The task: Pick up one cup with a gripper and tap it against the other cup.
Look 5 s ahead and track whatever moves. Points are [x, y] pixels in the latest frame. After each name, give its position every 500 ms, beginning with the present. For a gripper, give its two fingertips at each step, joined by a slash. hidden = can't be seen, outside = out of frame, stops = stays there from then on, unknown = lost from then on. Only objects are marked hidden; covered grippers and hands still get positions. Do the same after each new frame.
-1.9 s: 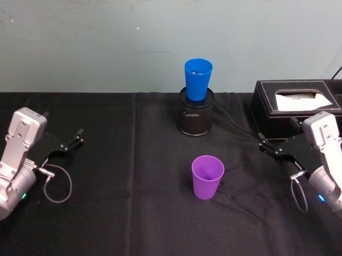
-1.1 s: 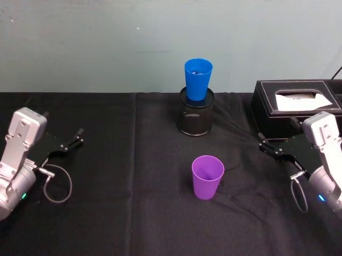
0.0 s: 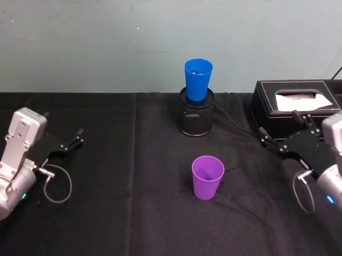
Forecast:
purple plastic cup: [207, 177] [207, 177] [207, 177] [207, 177] [207, 177] [207, 177] [207, 177] [207, 177] [210, 167] [213, 143] [214, 134]
robot's right gripper: [262, 130]/[293, 113] [246, 175]/[272, 153] [225, 186]/[250, 164] [210, 186]/[235, 163] [201, 185]/[225, 162] [193, 180]/[217, 158] [190, 180]/[213, 158] [192, 177]/[211, 159] [196, 170]/[214, 153] [198, 141]/[217, 124] [198, 132]/[217, 115]

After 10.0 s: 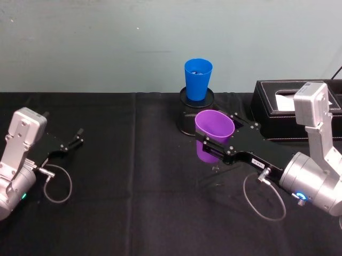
purple plastic cup: [213, 135] [207, 130] [204, 122] [205, 109] [206, 100] [205, 95] [204, 90] [204, 87] [202, 85] stops
robot's right gripper: [197, 133]/[217, 115] [192, 133]/[211, 116] [191, 112]/[210, 99] [193, 100]/[213, 90] [192, 93]/[211, 84] [192, 89]/[211, 80] [190, 83]/[209, 73] [190, 80]/[210, 72] [189, 78]/[208, 70] stops

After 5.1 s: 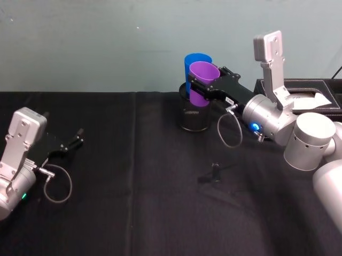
purple plastic cup: [203, 83] [203, 83] [203, 83] [203, 83] [203, 83] [203, 83] [203, 83] [203, 83] [201, 86] [201, 96] [204, 109]
robot's right gripper: [189, 76]/[209, 68] [189, 76]/[209, 68] [189, 76]/[209, 68] [189, 76]/[209, 68] [189, 76]/[209, 68] [189, 76]/[209, 68] [189, 76]/[209, 68] [190, 76]/[209, 68] [187, 78]/[206, 68] [187, 88]/[206, 78] [190, 105]/[208, 92]

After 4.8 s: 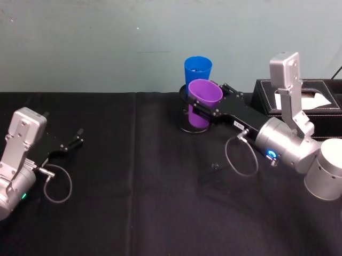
purple plastic cup: [203, 103] [205, 119] [207, 133] [207, 139] [207, 144] [205, 148] [202, 151] [201, 153] [199, 155] [198, 158] [199, 158]
robot's right gripper: [189, 97]/[208, 85] [191, 116]/[210, 102] [194, 130]/[212, 116] [195, 135]/[213, 121] [194, 141]/[212, 127] [193, 147]/[211, 133] [186, 149]/[203, 134] [183, 150]/[201, 134] [185, 151]/[202, 136] [185, 156]/[202, 141] [185, 156]/[203, 142]

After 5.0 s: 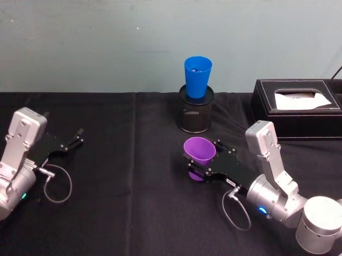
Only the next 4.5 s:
robot's right gripper: [185, 156]/[203, 142] [183, 158]/[205, 140] [183, 157]/[207, 137] [200, 129]/[229, 114] [227, 122]/[258, 114] [224, 124]/[255, 116] stops

